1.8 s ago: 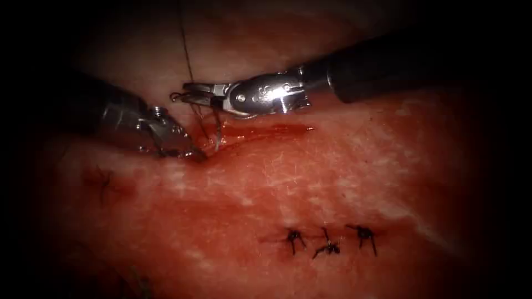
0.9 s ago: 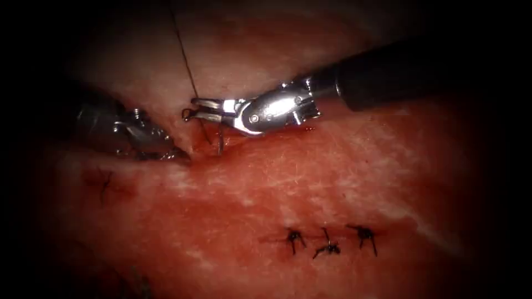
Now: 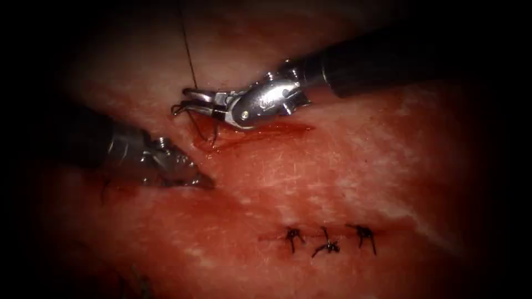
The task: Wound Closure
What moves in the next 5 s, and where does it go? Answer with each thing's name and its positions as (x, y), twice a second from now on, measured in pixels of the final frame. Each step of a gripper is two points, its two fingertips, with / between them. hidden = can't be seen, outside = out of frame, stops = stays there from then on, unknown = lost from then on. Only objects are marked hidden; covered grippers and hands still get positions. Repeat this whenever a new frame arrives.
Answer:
curved suture needle: (209, 117) (207, 120) (203, 133) (205, 131) (208, 127) (214, 128) (215, 130) (218, 130) (221, 130) (207, 146) (194, 156)
dark suture thread: (194, 80) (194, 85) (188, 76) (187, 75) (187, 72) (191, 68) stops
left gripper: (214, 184)/(212, 189) (202, 189)/(199, 194) stops
right gripper: (183, 91)/(180, 105) (180, 99)/(179, 111) (177, 115)/(176, 129) (180, 114)/(180, 127) (184, 110)/(184, 123) (200, 87)/(193, 115) (203, 80)/(193, 118) (199, 88)/(192, 123) (200, 89)/(195, 125) (204, 96)/(202, 136) (201, 104)/(205, 145)

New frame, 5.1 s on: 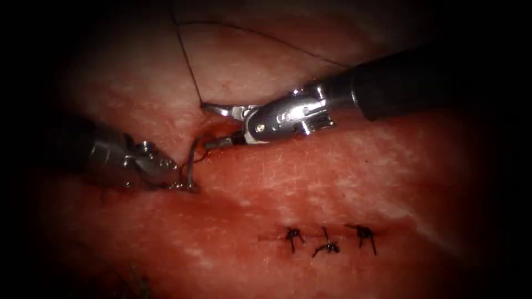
curved suture needle: (192, 158) (189, 159) (187, 161) (186, 162) (185, 163) (201, 136) (208, 122) (216, 124) (210, 131) (211, 131) (206, 135)
left gripper: (200, 189)/(198, 193) (200, 189)/(198, 193) (200, 189)/(198, 193) (199, 189)/(196, 194) (199, 189)/(196, 194) (198, 188)/(196, 192) (203, 178)/(201, 183) (210, 170)/(208, 174) (221, 177)/(219, 181) (224, 195)/(223, 200) (224, 201)/(222, 206)
right gripper: (200, 105)/(205, 147) (184, 122)/(193, 160) (180, 130)/(192, 161) (170, 135)/(185, 161) (176, 140)/(182, 152) (192, 111)/(195, 122) (198, 96)/(199, 108) (205, 100)/(205, 113) (200, 106)/(200, 119) (200, 108)/(200, 121) (195, 113)/(195, 125)

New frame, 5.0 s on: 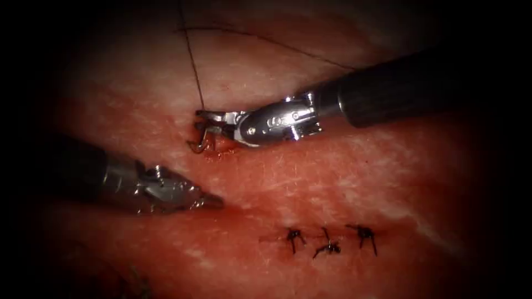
left gripper: (224, 201)/(222, 206) (219, 198)/(217, 203) (220, 198)/(218, 202) (220, 197)/(218, 202) (219, 198)/(217, 202) (217, 198)/(216, 203) (218, 198)/(216, 203) (218, 199)/(217, 203) (214, 201)/(212, 205) (213, 204)/(211, 208) (212, 206)/(210, 211)
right gripper: (195, 113)/(195, 125) (199, 115)/(199, 128) (200, 116)/(200, 126) (200, 113)/(198, 123) (201, 113)/(198, 123) (201, 112)/(199, 124) (204, 109)/(202, 121) (203, 111)/(201, 122) (201, 117)/(199, 126) (194, 123)/(192, 131) (187, 130)/(185, 137)

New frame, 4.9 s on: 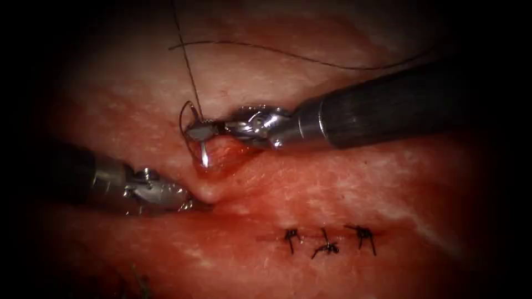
curved suture needle: (202, 139) (204, 143) (206, 148) (209, 150) (210, 149) (212, 147) (211, 151) (209, 158) (209, 155) (213, 146) (214, 144)
dark suture thread: (190, 73) (189, 76) (190, 81) (191, 87) (193, 89) (194, 88) (193, 92) (193, 97) (196, 96) (193, 93) (229, 102)
left gripper: (213, 206)/(211, 210) (209, 208)/(207, 213) (205, 211)/(203, 215) (202, 213)/(200, 217) (202, 213)/(200, 218) (202, 213)/(201, 218) (205, 210)/(203, 214) (204, 200)/(203, 204) (194, 186)/(192, 191) (198, 167)/(196, 171) (200, 159)/(199, 163)
right gripper: (187, 128)/(185, 135) (186, 136)/(185, 143) (190, 142)/(190, 149) (195, 147)/(194, 153) (196, 148)/(195, 153) (197, 147)/(197, 153) (196, 154)/(196, 160) (203, 147)/(198, 157) (227, 105)/(214, 126) (243, 100)/(237, 134) (229, 151)/(227, 176)

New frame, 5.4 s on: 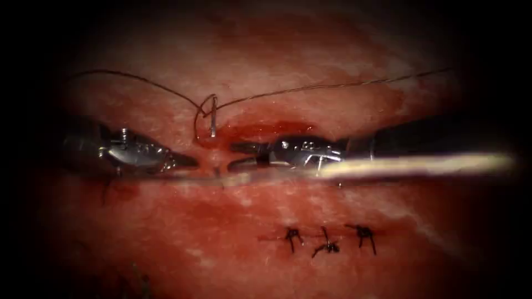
curved suture needle: (214, 142) (213, 141) (212, 140) (210, 138) (210, 147) (211, 168) (213, 190) (189, 114) (176, 105) (168, 102) (162, 102)
dark suture thread: (224, 105) (212, 110) (216, 113) (216, 113) (213, 113) (206, 111) (199, 110) (202, 104) (203, 112) stops
left gripper: (198, 162)/(196, 166) (205, 152)/(206, 191) (225, 158)/(226, 184) (227, 152)/(229, 188) (228, 159)/(229, 196) (228, 185)/(227, 210) (227, 212)/(225, 224) (205, 140)/(204, 158) (192, 138)/(192, 158) (185, 140)/(184, 161) (177, 140)/(177, 162)
right gripper: (229, 148)/(229, 167) (244, 138)/(240, 156) (261, 115)/(259, 134) (256, 120)/(254, 138) (253, 123)/(249, 142) (251, 125)/(247, 144) (249, 126)/(245, 145) (249, 126)/(244, 145) (229, 136)/(225, 155) (210, 138)/(205, 160) (200, 144)/(197, 158)

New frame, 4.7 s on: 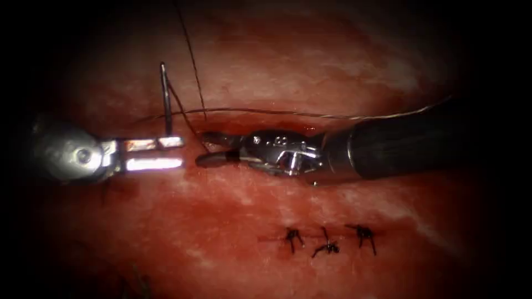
curved suture needle: (166, 102) (159, 101) (130, 86) (86, 67) (87, 68) (88, 70) (89, 70) (91, 70) (95, 72) stops
dark suture thread: (205, 111) (205, 110) (203, 136) (195, 153) (193, 152) (202, 164) (208, 174) (204, 175) (202, 189) (202, 198) (206, 189)
left gripper: (183, 141)/(181, 163) (174, 140)/(174, 161) (142, 116)/(143, 136) (91, 84)/(93, 102) (97, 87)/(100, 104) (99, 88)/(101, 104) (100, 89)/(102, 104) (102, 88)/(105, 103) (107, 90)/(110, 104) (111, 91)/(115, 105) (111, 92)/(114, 105)
right gripper: (202, 137)/(196, 161) (199, 149)/(198, 156) (189, 165)/(187, 179) (198, 146)/(193, 180) (188, 161)/(187, 173) (187, 167)/(185, 197) (188, 168)/(186, 212) (193, 164)/(193, 200) (175, 218)/(176, 240) (167, 247)/(168, 261) (200, 176)/(200, 212)

